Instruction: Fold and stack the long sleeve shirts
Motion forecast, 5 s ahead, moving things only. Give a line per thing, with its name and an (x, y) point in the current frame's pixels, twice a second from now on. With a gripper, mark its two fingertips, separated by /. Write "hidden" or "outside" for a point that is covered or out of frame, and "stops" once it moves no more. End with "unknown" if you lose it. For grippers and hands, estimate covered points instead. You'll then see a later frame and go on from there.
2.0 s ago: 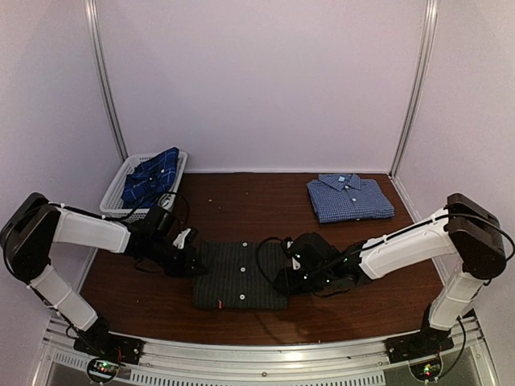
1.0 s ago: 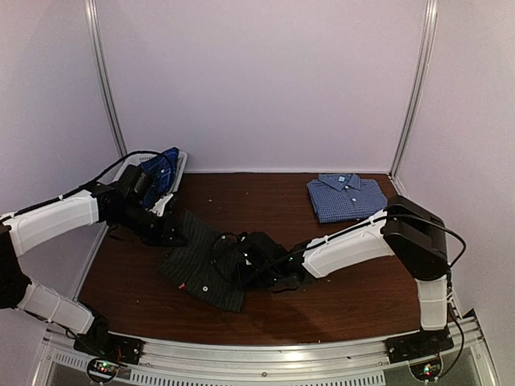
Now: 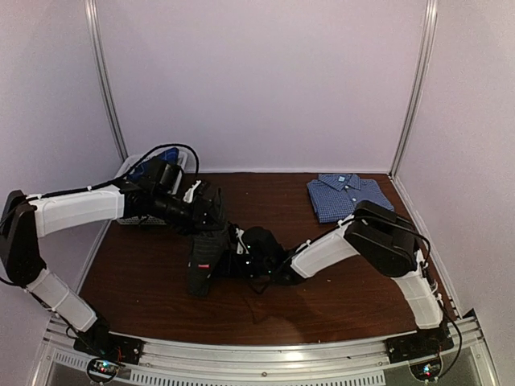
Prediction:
dark pinstriped shirt: (208, 244) (212, 248) (231, 259) (241, 264) (240, 264) (236, 264) (231, 266) (237, 271) stops
left gripper: (223, 222)/(221, 227) (232, 233)/(229, 237) (251, 228)/(240, 235) (234, 237)/(226, 244) (216, 252)/(212, 258) (215, 257)/(212, 261) (207, 251)/(204, 255) (205, 248)/(201, 254) (209, 253)/(206, 258) (206, 254)/(203, 259) (202, 268)/(199, 274)
right gripper: (214, 265)/(216, 271) (242, 254)/(247, 263) (265, 251)/(270, 260) (271, 253)/(274, 263) (262, 259)/(265, 268) (254, 258)/(257, 264) (259, 256)/(261, 263) (274, 267)/(278, 276) (270, 288)/(274, 295) (270, 291)/(275, 299) (279, 270)/(283, 280)

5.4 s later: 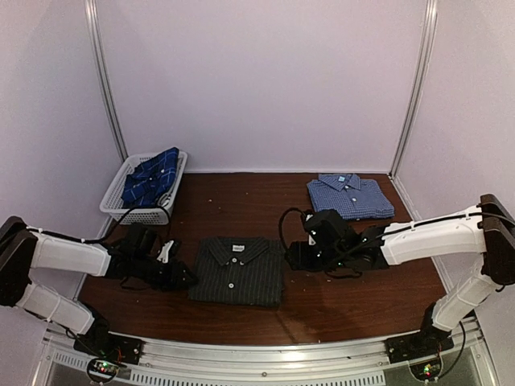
dark pinstriped shirt: (237, 271) (227, 272) (217, 272) (209, 272) stops
blue checked shirt: (349, 199) (349, 199) (349, 199) (346, 201) (329, 212) (313, 224) (302, 231) stops
left gripper: (199, 279)/(196, 285) (187, 279)/(184, 284) (174, 279)/(172, 284) (169, 276)/(166, 283) (172, 268)/(168, 275) (174, 261)/(170, 268) (176, 258)/(172, 265) (178, 262)/(174, 268) (181, 261)/(177, 267) (185, 262)/(181, 268) (180, 263)/(177, 268)
right gripper: (285, 255)/(290, 265) (304, 233)/(307, 243) (312, 218)/(315, 226) (303, 220)/(307, 227) (286, 233)/(290, 240) (269, 246)/(273, 254) (256, 250)/(260, 258) (249, 245)/(253, 255) (244, 263)/(248, 272) (242, 270)/(246, 278) (236, 264)/(240, 272)

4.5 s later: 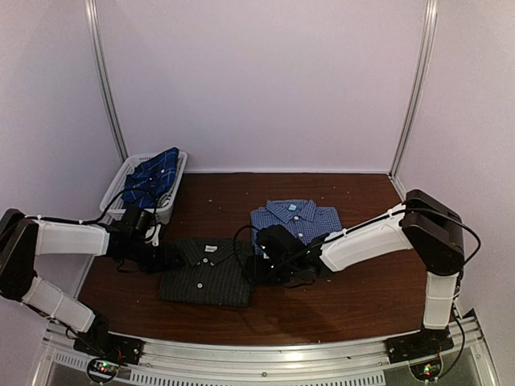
dark pinstriped shirt: (208, 272) (207, 271) (206, 270) (210, 256) (254, 228) (286, 219) (305, 218) (300, 223) stops
left gripper: (185, 262)/(181, 268) (181, 263)/(178, 268) (179, 261)/(176, 266) (186, 244)/(183, 249) (225, 219)/(223, 224) (256, 210)/(254, 214) (278, 208)/(275, 213) (267, 218)/(265, 223) (266, 220)/(263, 224) (257, 211)/(255, 216) (248, 201)/(246, 206)
right gripper: (242, 270)/(246, 278) (237, 265)/(240, 272) (228, 256)/(232, 263) (229, 242)/(232, 249) (275, 214)/(278, 219) (305, 204)/(307, 210) (322, 204)/(324, 210) (332, 206)/(335, 214) (327, 215)/(331, 224) (309, 214)/(314, 223) (290, 210)/(296, 221)

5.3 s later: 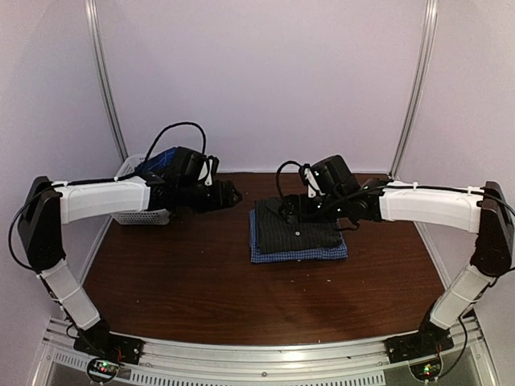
dark pinstriped shirt: (298, 225) (298, 225) (299, 225) (312, 227) (352, 239) (383, 251) (394, 258) stops
blue checked shirt: (298, 233) (298, 233) (299, 233) (310, 236) (349, 250) (380, 262) (392, 268) stops
left gripper: (242, 195)/(241, 200) (217, 209)/(216, 214) (209, 221)/(207, 225) (212, 226)/(211, 230) (214, 227)/(213, 231) (217, 227)/(215, 231) (219, 226)/(217, 230) (220, 226)/(219, 230) (226, 223)/(225, 227) (222, 216)/(221, 220) (213, 209)/(213, 213)
right gripper: (278, 208)/(285, 220) (228, 223)/(235, 233) (218, 220)/(225, 229) (238, 217)/(243, 225) (279, 226)/(284, 233) (311, 238)/(317, 247) (326, 249)/(333, 259) (319, 247)/(328, 259) (292, 230)/(305, 250) (288, 208)/(304, 234) (299, 193)/(314, 222)

